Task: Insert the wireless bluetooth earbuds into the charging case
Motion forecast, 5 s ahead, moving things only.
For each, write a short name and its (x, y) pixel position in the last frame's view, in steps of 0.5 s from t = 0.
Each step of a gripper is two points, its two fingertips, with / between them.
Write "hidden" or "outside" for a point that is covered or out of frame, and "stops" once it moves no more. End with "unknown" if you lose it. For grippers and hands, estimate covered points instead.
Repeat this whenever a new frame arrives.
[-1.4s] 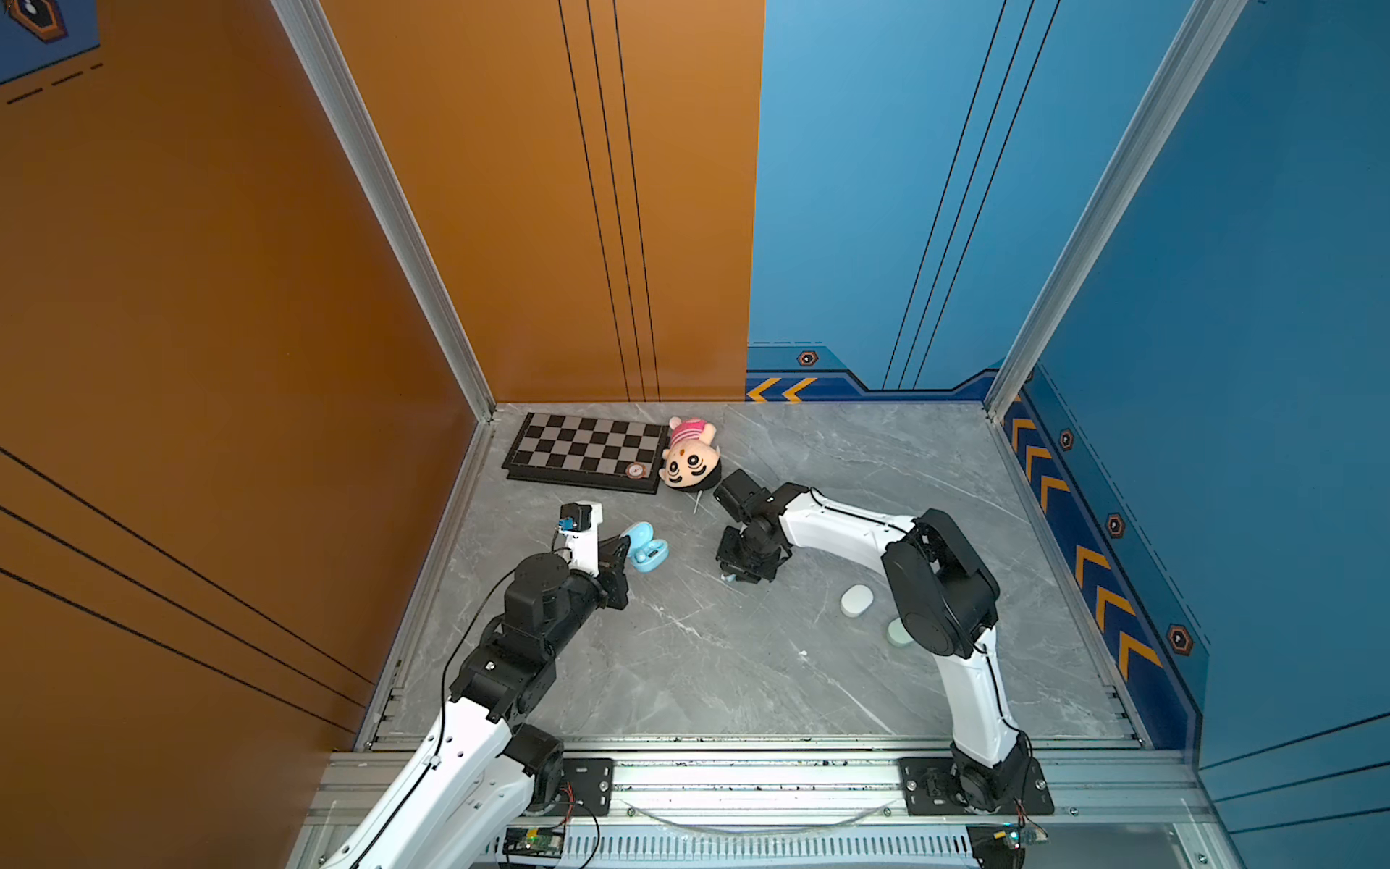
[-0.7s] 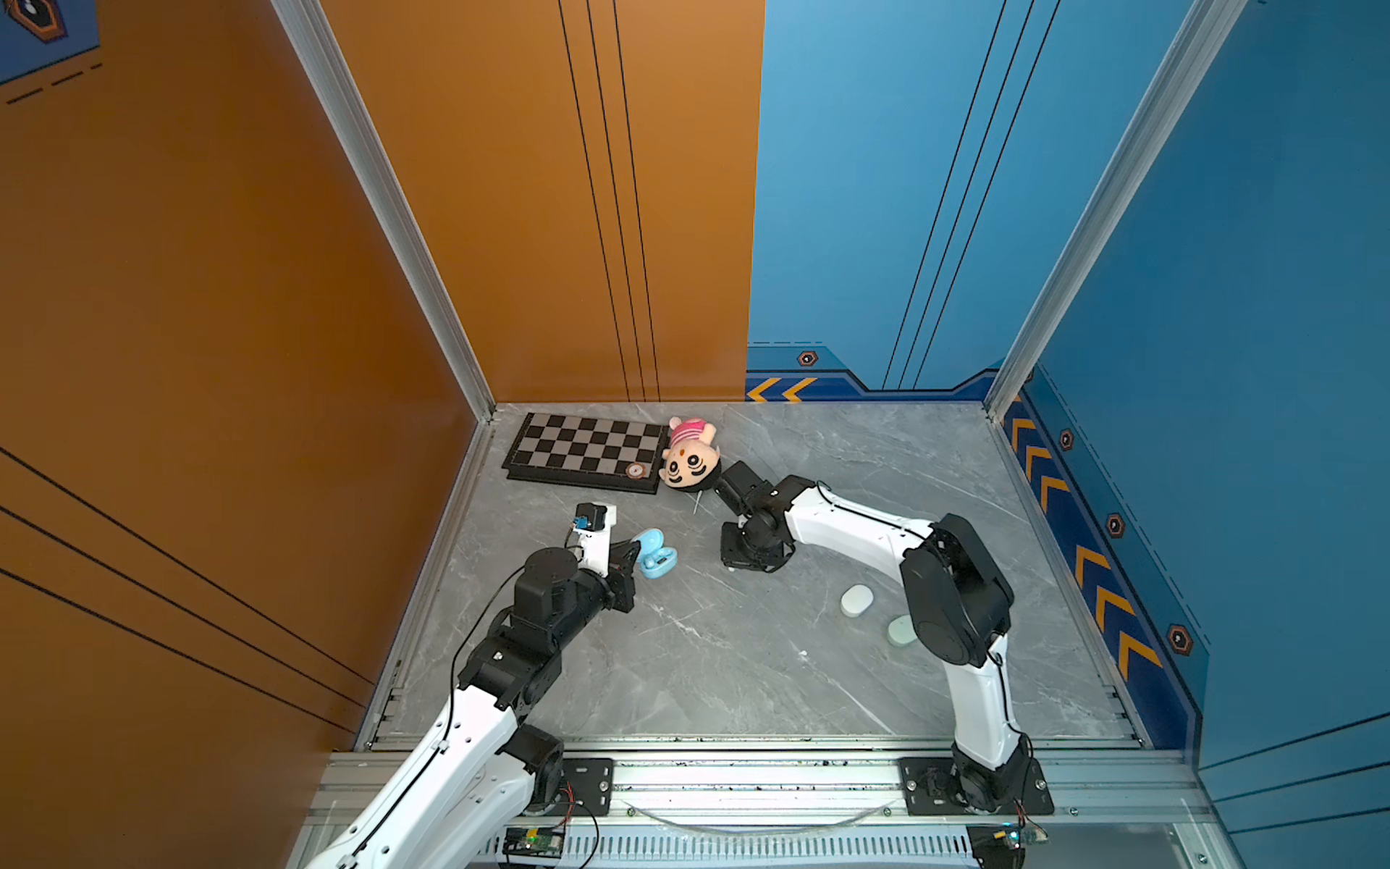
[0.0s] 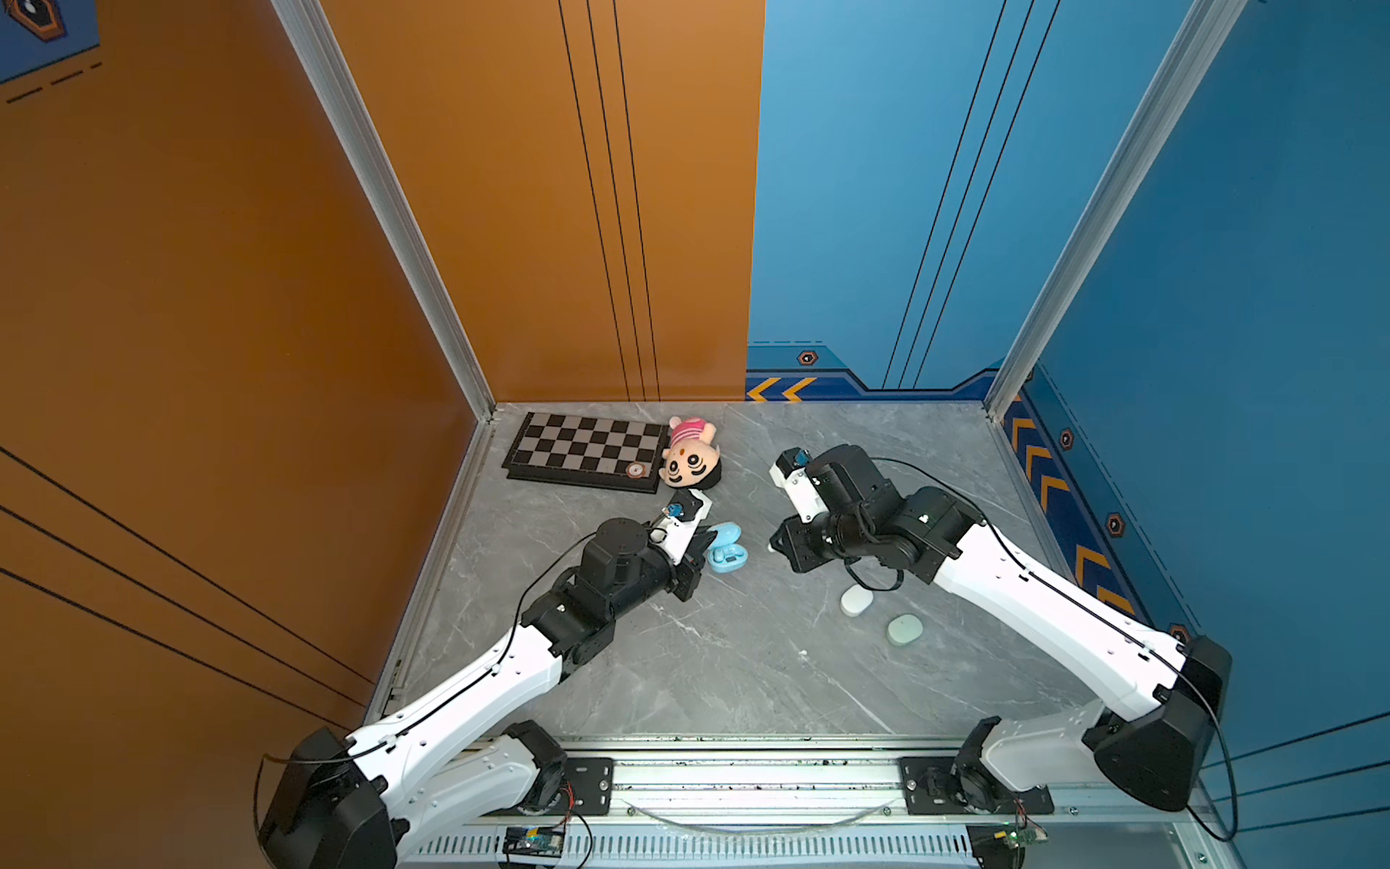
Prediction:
robot's right gripper: (774, 543)/(780, 541) (768, 547)/(774, 545) (757, 540)/(763, 537) (756, 541)/(762, 539) (750, 542)/(764, 536) (746, 535)/(763, 528) (746, 528)/(758, 524) (747, 527)/(755, 525) (752, 529)/(757, 527) (744, 535)/(749, 533) (737, 542)/(742, 540)

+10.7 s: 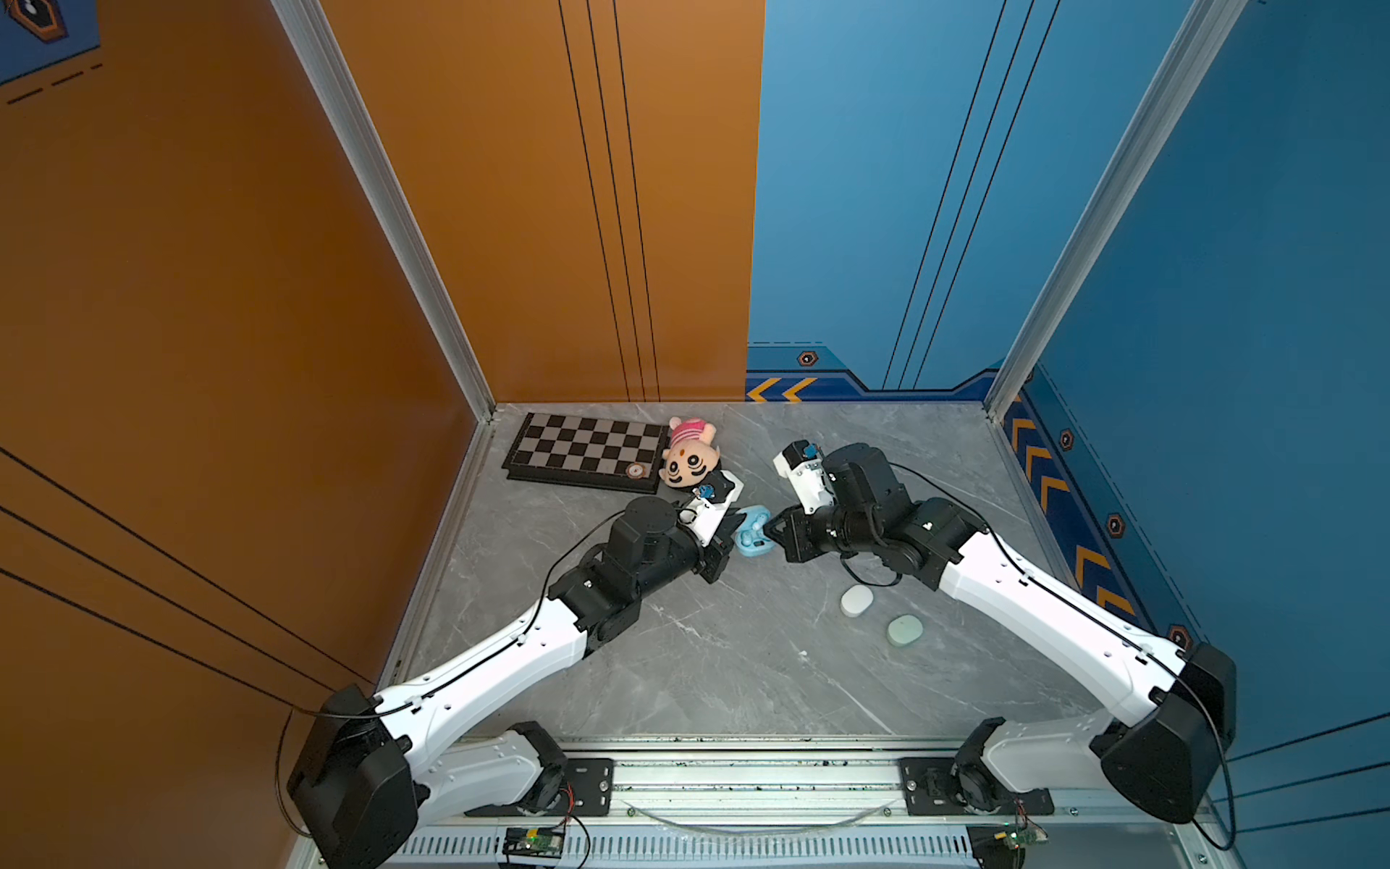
blue charging case: (754, 532) (753, 533) (751, 534) hidden hidden (747, 563) (748, 563) (749, 563) (755, 560) (767, 551) (775, 545)
small blue earbud: (754, 541) (754, 542) (754, 543) hidden hidden (749, 571) (751, 571) (751, 571) (757, 569) (768, 559) (775, 554)
robot's left gripper: (741, 513)/(745, 516) (739, 510)/(742, 514) (744, 530)/(747, 533) (758, 556)/(761, 560) (742, 533)/(745, 537) (733, 545)/(736, 548) (735, 547)/(738, 550) (735, 546)/(738, 549) (738, 544)/(742, 548) (753, 534)/(756, 537) (762, 527)/(765, 530)
robot's right gripper: (764, 530)/(767, 529) (765, 521)/(778, 518) (809, 532)/(824, 538) (812, 554)/(828, 562) (812, 563)/(831, 570) (809, 582)/(825, 587) (803, 575)/(815, 578) (803, 573)/(810, 575) (803, 566)/(809, 568) (800, 535)/(806, 536) (788, 541)/(793, 541)

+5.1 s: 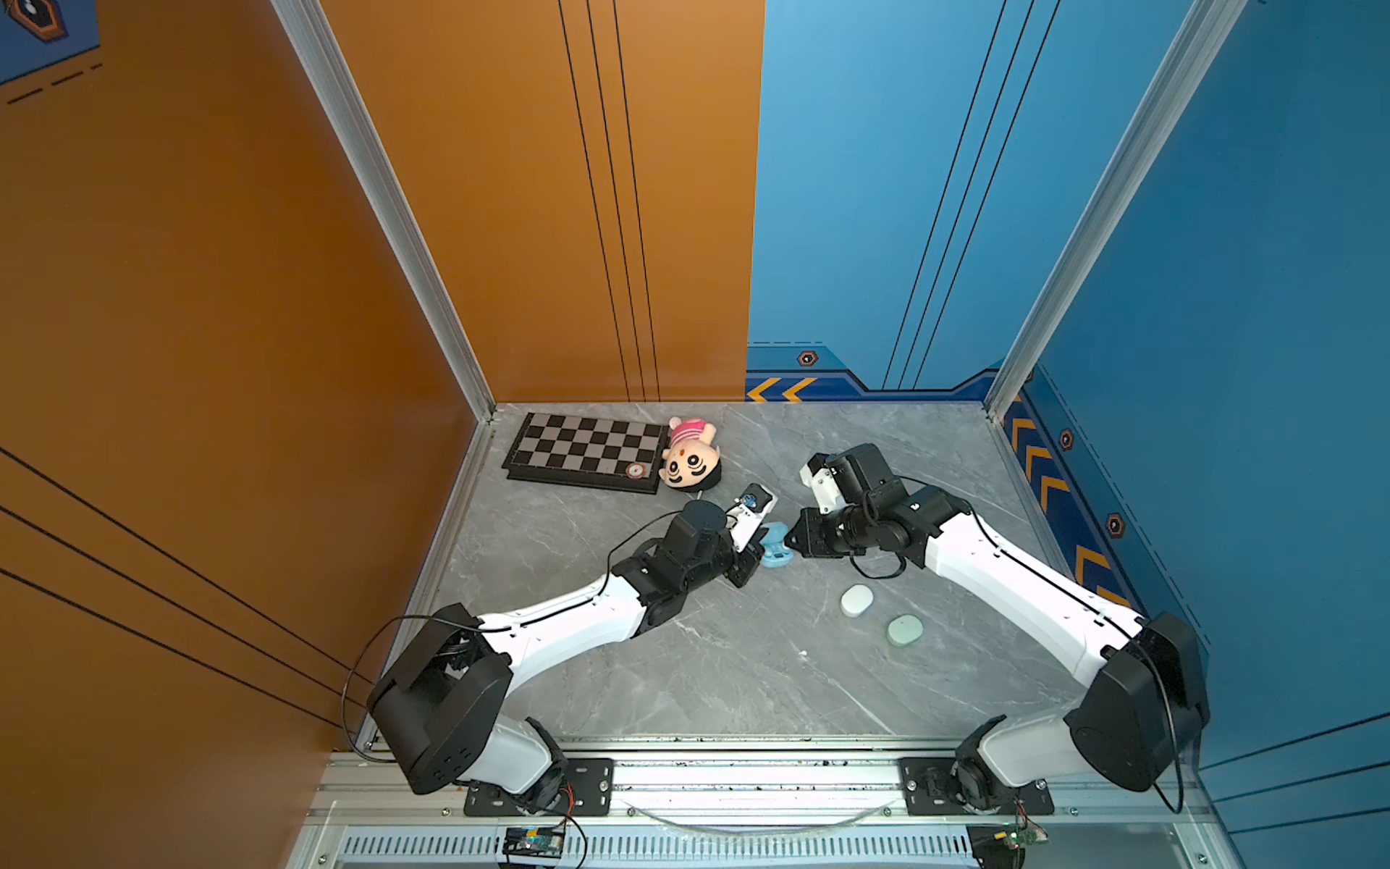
blue charging case: (775, 545) (778, 544) (780, 543) (780, 541) (781, 542) (785, 551) (805, 602) stops
small blue earbud: (775, 554) (777, 553) (778, 552) (778, 550) (779, 551) (780, 552) hidden hidden (797, 610) hidden hidden
small blue earbud: hidden hidden hidden hidden hidden (793, 559) (812, 609) (810, 610) (810, 610) hidden hidden
robot's left gripper: (762, 527)/(765, 530) (766, 523)/(769, 526) (766, 523)/(769, 526) (767, 521)/(770, 524) (767, 521)/(770, 524) (777, 529)/(780, 532) (802, 585)/(804, 589) (799, 580)/(807, 597) (740, 506)/(787, 551) (659, 530)/(714, 560) (591, 520)/(650, 522)
robot's right gripper: (788, 541)/(793, 541) (787, 543)/(792, 543) (788, 543)/(793, 543) (787, 543)/(794, 542) (779, 545)/(796, 543) (845, 500)/(866, 509) (871, 536)/(891, 551) (871, 539)/(892, 555) (831, 547)/(863, 550) (811, 593)/(839, 584) (832, 562)/(861, 557)

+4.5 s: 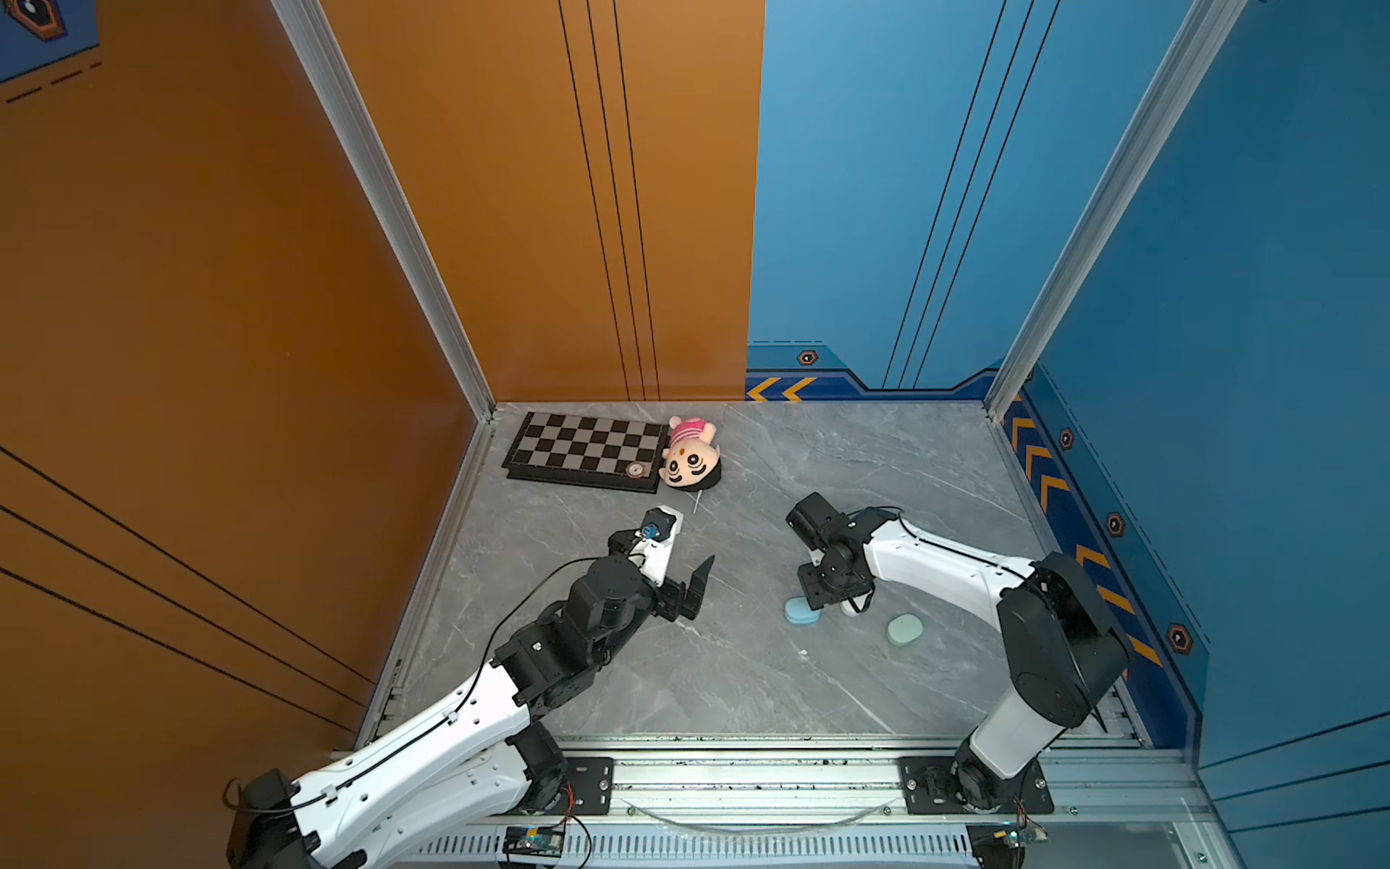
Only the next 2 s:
robot's left gripper: (655, 530)/(711, 558) (581, 519)/(640, 518) (536, 543)/(590, 536) (532, 538)/(585, 532) (533, 530)/(586, 523)
robot's right gripper: (812, 598)/(840, 589) (837, 550)/(867, 546) (890, 547)/(928, 543) (896, 521)/(942, 522) (898, 523)/(950, 527)

